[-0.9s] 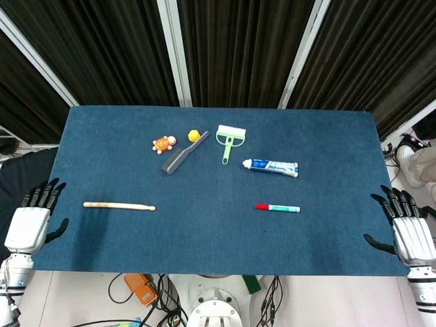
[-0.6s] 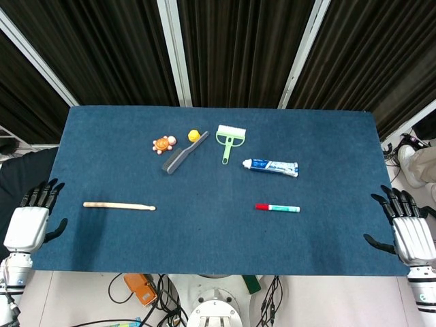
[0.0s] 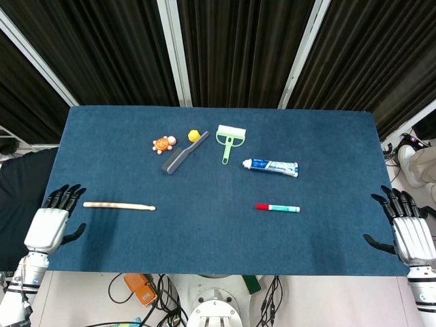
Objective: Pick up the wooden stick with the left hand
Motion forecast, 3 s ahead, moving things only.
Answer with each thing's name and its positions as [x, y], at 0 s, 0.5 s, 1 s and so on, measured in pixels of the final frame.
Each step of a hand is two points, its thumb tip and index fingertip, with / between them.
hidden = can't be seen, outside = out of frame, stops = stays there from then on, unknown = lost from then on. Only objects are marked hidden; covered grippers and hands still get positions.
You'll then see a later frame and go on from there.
left hand: [84, 224]/[85, 189] [125, 213]/[131, 189] [121, 211]/[126, 193] [118, 211]/[120, 199] [118, 209]/[120, 201] [118, 209]/[119, 202] [122, 207]/[123, 200]

